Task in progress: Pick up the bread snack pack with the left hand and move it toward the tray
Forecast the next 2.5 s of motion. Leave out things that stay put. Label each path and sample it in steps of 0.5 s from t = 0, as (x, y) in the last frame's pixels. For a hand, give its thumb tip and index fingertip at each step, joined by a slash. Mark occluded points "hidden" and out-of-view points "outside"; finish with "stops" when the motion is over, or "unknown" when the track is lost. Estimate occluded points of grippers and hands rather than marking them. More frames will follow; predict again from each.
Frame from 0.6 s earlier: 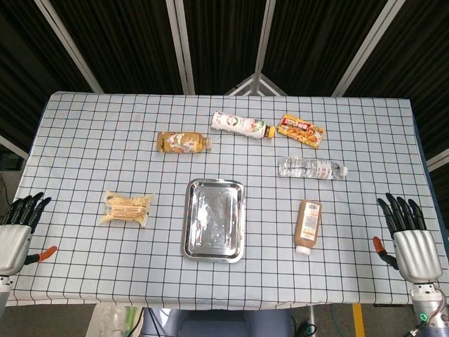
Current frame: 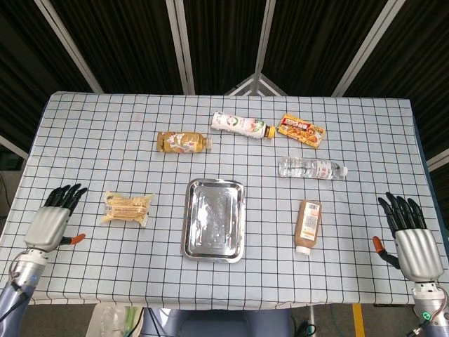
bread snack pack in clear wrapper: (127, 209) (127, 209) (126, 206) (166, 199) (209, 208) (214, 224)
left robot hand: (85, 235)/(87, 189) (123, 225)/(132, 185) (125, 216)/(130, 190) (163, 210)/(172, 184) (200, 216)/(217, 185) (200, 227)/(224, 189)
right robot hand: (375, 237)/(380, 198) (378, 236)/(383, 197) (377, 237)/(381, 198) (379, 237)/(384, 198) (385, 238)/(391, 198) (388, 241)/(395, 201)

